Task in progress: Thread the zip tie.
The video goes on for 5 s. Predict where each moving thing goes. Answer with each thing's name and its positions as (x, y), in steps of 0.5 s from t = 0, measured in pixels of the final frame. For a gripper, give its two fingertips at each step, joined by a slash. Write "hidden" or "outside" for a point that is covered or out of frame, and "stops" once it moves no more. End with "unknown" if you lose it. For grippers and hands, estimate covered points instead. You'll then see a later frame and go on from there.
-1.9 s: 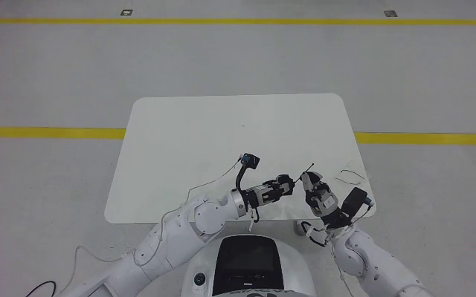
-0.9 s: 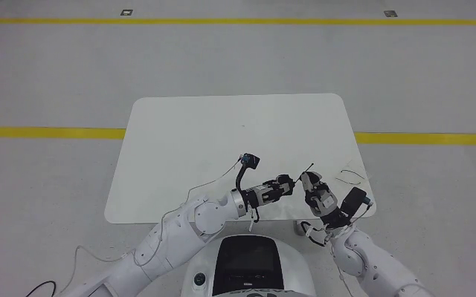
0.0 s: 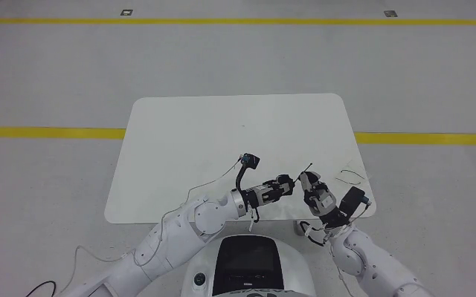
black zip tie: (300, 177) (298, 177) (301, 177) (300, 177) (299, 178) (300, 180) (300, 181) (297, 179) (292, 173) (290, 170) (298, 171)
black cable bundle: (286, 185) (286, 185) (286, 185) (286, 185) (286, 185) (286, 185) (286, 185) (284, 182) (280, 178) (279, 175) (288, 179)
robot's left gripper: (293, 183)/(293, 183) (293, 183)/(293, 183) (293, 183)/(293, 183) (293, 183)/(293, 183) (293, 183)/(293, 183) (293, 183)/(293, 183) (293, 183)/(293, 183) (293, 183)/(293, 183) (290, 178)/(291, 178) (285, 171)/(285, 171) (290, 173)/(290, 172)
robot's right gripper: (300, 172)/(300, 172) (298, 174)/(298, 174) (302, 173)/(303, 173) (300, 174)/(301, 174) (299, 175)/(299, 174) (298, 175)/(298, 175) (298, 176)/(298, 176) (299, 203)/(323, 176) (299, 209)/(333, 176) (294, 217)/(329, 181) (291, 213)/(332, 181)

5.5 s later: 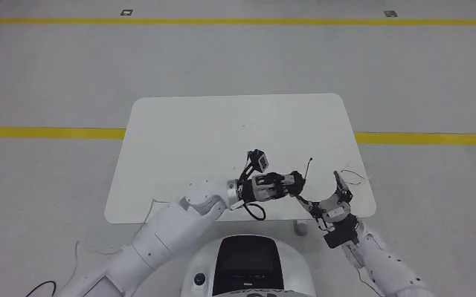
robot's right gripper: (293, 200)/(338, 171) (294, 196)/(342, 170) (296, 184)/(321, 170) (297, 180)/(309, 174) (303, 178)/(306, 176) (308, 178)/(308, 178) (312, 179)/(312, 178) (315, 179)/(316, 179) (317, 179)/(318, 178) (321, 178)/(321, 178) (322, 177)/(323, 177)

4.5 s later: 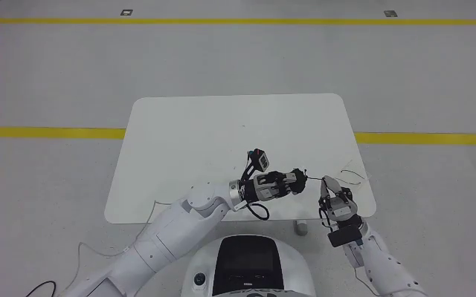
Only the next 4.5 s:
robot's right gripper: (321, 178)/(321, 178) (322, 177)/(323, 177) (325, 177)/(325, 177) (327, 178)/(327, 177) (328, 177)/(328, 177) (332, 176)/(333, 176) (324, 182)/(362, 168) (330, 183)/(382, 166) (332, 178)/(385, 163) (334, 178)/(388, 164)

